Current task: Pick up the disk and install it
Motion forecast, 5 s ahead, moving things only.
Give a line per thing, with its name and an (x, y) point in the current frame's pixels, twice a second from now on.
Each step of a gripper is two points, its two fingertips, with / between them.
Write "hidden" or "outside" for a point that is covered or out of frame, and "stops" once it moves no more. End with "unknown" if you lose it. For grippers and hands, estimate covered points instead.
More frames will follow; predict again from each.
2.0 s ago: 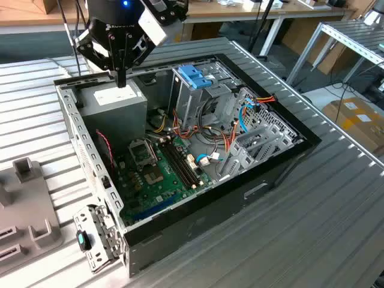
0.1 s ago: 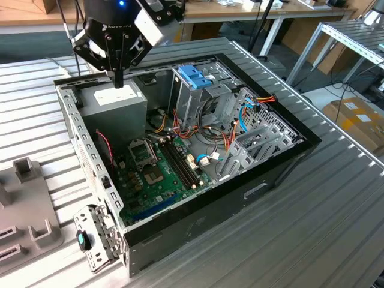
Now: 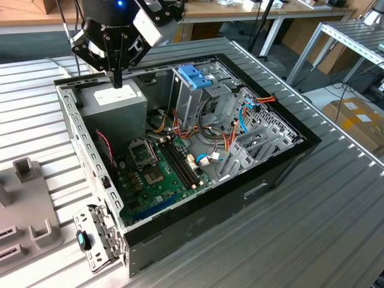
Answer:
gripper: (119, 88)/(119, 88) (115, 89)/(115, 89) (108, 90)/(107, 90) (103, 91)/(103, 92) (95, 93)/(95, 93) (89, 95)/(88, 95) (84, 96)/(83, 96) (79, 97)/(78, 97) (74, 98)/(73, 98) (70, 99)/(69, 99) (65, 100)/(65, 100)

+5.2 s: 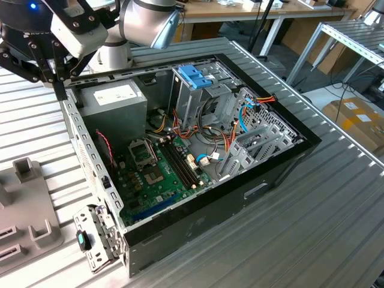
gripper: (64, 101)/(63, 101) (63, 101)/(62, 101) (63, 101)/(62, 101) (62, 101)/(62, 101) (58, 102)/(58, 102) (56, 102)/(55, 103) (50, 104)/(50, 104) (45, 105)/(45, 105) (41, 106)/(40, 106) stops

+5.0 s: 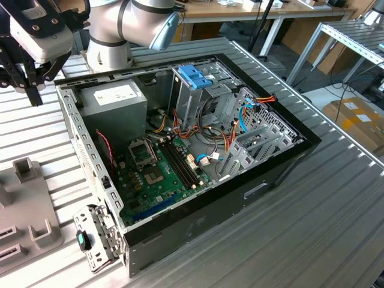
gripper: (40, 106)/(40, 106) (38, 107)/(38, 107) (34, 108)/(34, 108) (31, 108)/(31, 108) (31, 108)/(31, 108) (26, 110)/(25, 110) (15, 112)/(15, 112) (5, 113)/(5, 113) outside outside outside

